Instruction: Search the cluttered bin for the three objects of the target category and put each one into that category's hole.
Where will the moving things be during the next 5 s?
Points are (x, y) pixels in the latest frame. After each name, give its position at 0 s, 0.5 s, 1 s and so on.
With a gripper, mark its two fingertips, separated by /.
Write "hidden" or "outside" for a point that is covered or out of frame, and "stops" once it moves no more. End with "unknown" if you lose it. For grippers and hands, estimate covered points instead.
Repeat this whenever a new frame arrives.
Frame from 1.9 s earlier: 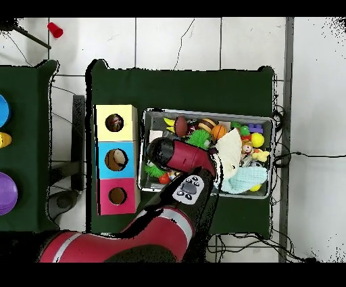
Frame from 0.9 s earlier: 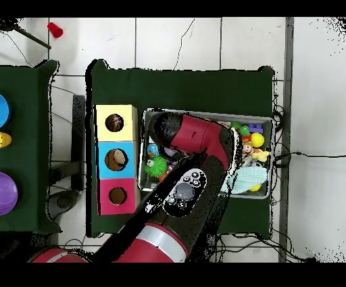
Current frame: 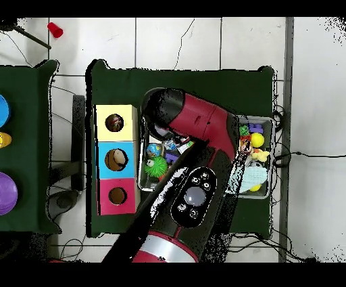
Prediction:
gripper: (183, 132)/(183, 132) (169, 128)/(169, 128) (149, 128)/(149, 128) (130, 123)/(130, 123) (127, 120)/(127, 120) (121, 120)/(121, 120) (115, 122)/(115, 122) (110, 125)/(110, 125) (112, 123)/(112, 123) (118, 123)/(118, 123) (127, 124)/(127, 124)

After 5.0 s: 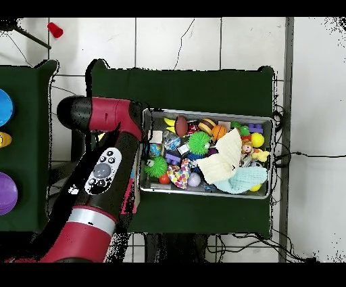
gripper: (127, 124)/(127, 124) (125, 122)/(125, 122) (124, 122)/(124, 122) (124, 122)/(124, 122) (124, 122)/(124, 122) (123, 121)/(123, 121) (124, 115)/(124, 115) (125, 103)/(131, 114) (126, 100)/(132, 111) (138, 105)/(144, 116) (157, 119)/(163, 130)

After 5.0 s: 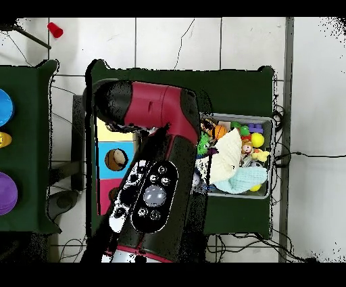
gripper: (157, 119)/(163, 130) (171, 134)/(176, 144) (180, 140)/(184, 150) (183, 143)/(188, 152) (185, 156)/(190, 165) (192, 168)/(195, 177) (193, 166)/(196, 175) (177, 168)/(180, 177) (162, 172)/(165, 181) (161, 166)/(165, 176) (162, 167)/(167, 176)

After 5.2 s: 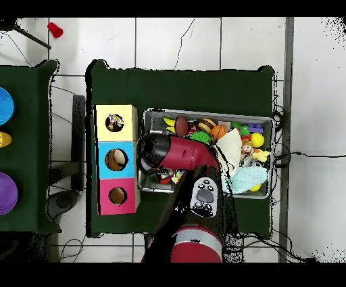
gripper: (163, 167)/(168, 176) (165, 167)/(170, 176) (173, 168)/(177, 178) (182, 172)/(186, 181) (183, 174)/(187, 183) (185, 177)/(185, 177) (179, 176)/(179, 176) (178, 171)/(178, 171) (183, 152)/(183, 152) (182, 132)/(182, 132) (163, 108)/(163, 108)

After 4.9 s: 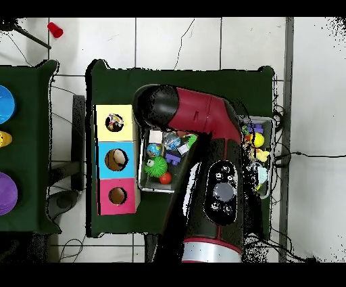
gripper: (170, 115)/(170, 115) (146, 100)/(146, 100) (112, 100)/(112, 100) (100, 120)/(100, 120) (110, 130)/(110, 130) (113, 129)/(113, 129) (123, 125)/(123, 125) stops

